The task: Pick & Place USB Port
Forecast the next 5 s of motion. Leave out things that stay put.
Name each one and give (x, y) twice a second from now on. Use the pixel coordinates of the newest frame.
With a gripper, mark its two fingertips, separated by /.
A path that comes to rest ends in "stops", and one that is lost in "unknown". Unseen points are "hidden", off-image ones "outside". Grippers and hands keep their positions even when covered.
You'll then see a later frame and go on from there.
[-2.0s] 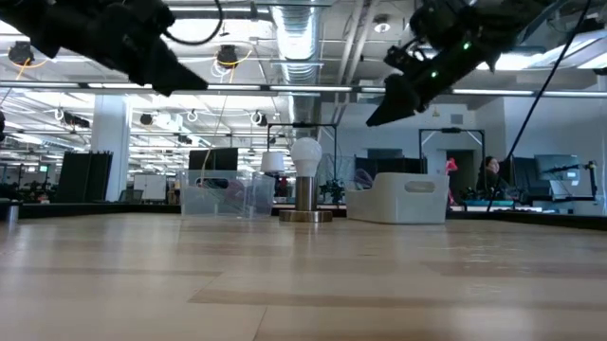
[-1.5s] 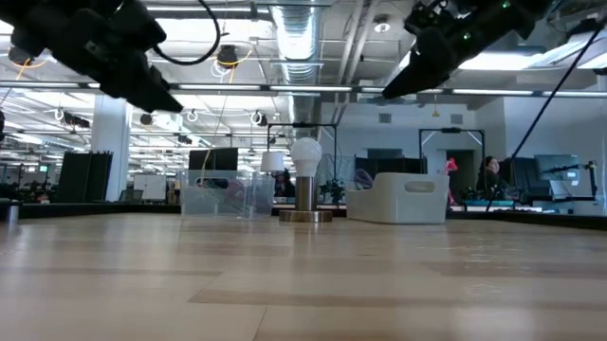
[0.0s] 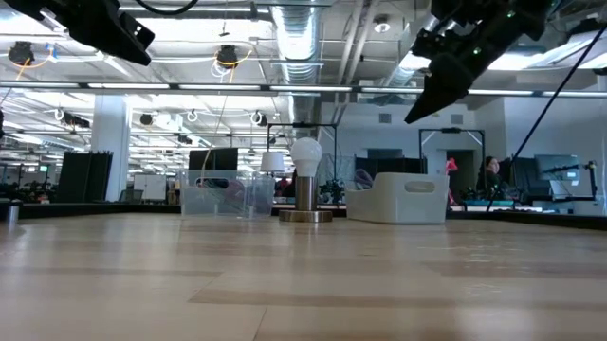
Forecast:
robot's left gripper: (147, 63)/(147, 63) (148, 62)/(148, 62) (125, 94)/(125, 94) (31, 123)/(31, 123) (12, 126)/(2, 124) outside outside outside outside outside outside
robot's right gripper: (405, 121)/(405, 121) (394, 121)/(394, 121) (393, 122)/(393, 122) (397, 142)/(397, 142) (399, 144)/(399, 144) (416, 172)/(416, 172) (419, 176)/(419, 176) stops

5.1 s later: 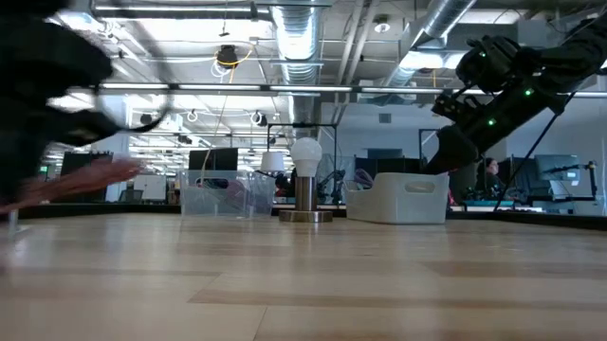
red coiled USB cable: (64, 186) (249, 110) (272, 89) (277, 78) (277, 75) (276, 74) (276, 73) (276, 73) (277, 74) (279, 66) (279, 66)
robot's left gripper: (15, 204)/(13, 203) (233, 131)/(233, 130) (261, 109)/(261, 109) (269, 96)/(269, 95) (270, 94)/(270, 94) (270, 95)/(270, 95) (270, 93)/(270, 93) (271, 92)/(271, 92) (271, 92)/(271, 92) (273, 86)/(273, 86) (273, 86)/(273, 86)
robot's right gripper: (419, 176)/(419, 176) (403, 158)/(403, 158) (382, 94)/(382, 96) (340, 67)/(340, 75) (298, 66)/(300, 72) (290, 52)/(291, 60) (289, 38)/(290, 44) (290, 42)/(291, 43) (292, 48)/(293, 48) (291, 50)/(292, 57) (284, 38)/(285, 44)

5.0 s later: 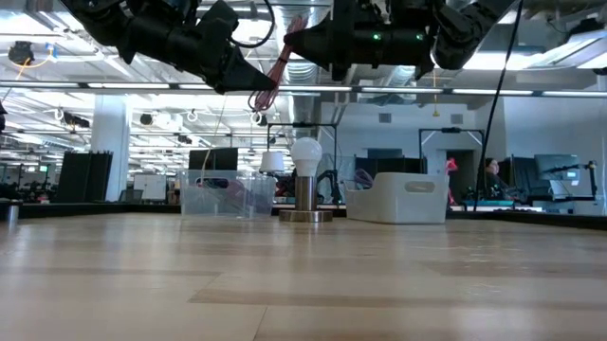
red coiled USB cable: (279, 66) (284, 81) (323, 99) (369, 139) (391, 163) (404, 172) (402, 179) (428, 181) stops
robot's left gripper: (273, 86)/(273, 86) (273, 86)/(274, 85) (248, 89)/(248, 89) (228, 77)/(227, 76) (227, 76)/(227, 75) (227, 76)/(227, 75) (227, 76)/(227, 75) (227, 76)/(227, 75) (228, 75)/(227, 74) (226, 64)/(225, 63) (200, 48)/(199, 47)
robot's right gripper: (284, 38)/(285, 44) (287, 55)/(287, 56) (313, 75)/(313, 76) (364, 116)/(364, 116) (387, 152)/(387, 152) (397, 156)/(400, 157) (389, 151)/(395, 153) (384, 130)/(393, 135) (391, 71)/(398, 80) (392, 74)/(397, 84) (412, 65)/(409, 73)

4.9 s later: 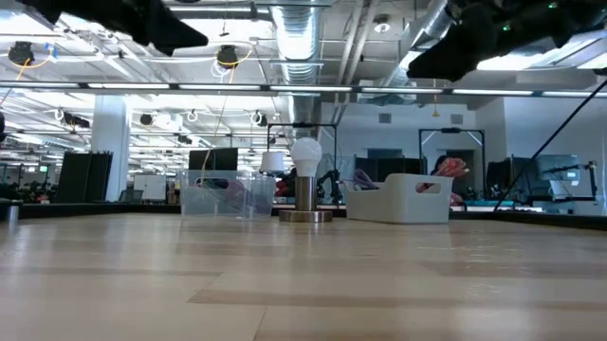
robot's left gripper: (207, 41)/(206, 40) (175, 50)/(174, 50) (163, 53)/(161, 52) (163, 55)/(161, 54) (156, 66)/(154, 64) (147, 67)/(145, 65) stops
robot's right gripper: (407, 69)/(406, 76) (442, 52)/(436, 63) (473, 53)/(457, 67) (484, 57)/(465, 72) (487, 70)/(468, 85) (486, 72)/(468, 87) (485, 77)/(466, 92) stops

